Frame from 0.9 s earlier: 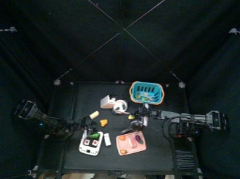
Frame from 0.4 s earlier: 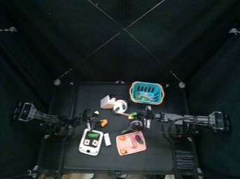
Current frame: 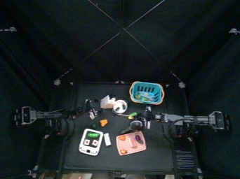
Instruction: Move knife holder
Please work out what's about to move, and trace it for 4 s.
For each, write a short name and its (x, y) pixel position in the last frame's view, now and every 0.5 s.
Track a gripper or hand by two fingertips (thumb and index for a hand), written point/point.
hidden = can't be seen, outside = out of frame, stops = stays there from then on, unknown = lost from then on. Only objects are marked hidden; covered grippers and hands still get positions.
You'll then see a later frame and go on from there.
wooden knife holder: (108, 102) (108, 102) (108, 102) (108, 102) (108, 102) (108, 103) (109, 104) (111, 107) (112, 109)
knife: (126, 116) (127, 116) (127, 116) (127, 116) (127, 116) (127, 116) (129, 115) (130, 113) (130, 111)
human hand: outside (78, 172)/(84, 165) (79, 171)/(87, 164) (81, 171)/(89, 165) (81, 174)/(88, 169) (81, 175)/(88, 170) outside outside outside
robot's left gripper: (102, 101)/(105, 109) (103, 89)/(107, 94) (107, 89)/(109, 92) (108, 91)/(110, 94) (108, 94)/(110, 98) (107, 96)/(108, 99) (107, 98)/(108, 102) (108, 101)/(110, 105) (110, 105)/(111, 108)

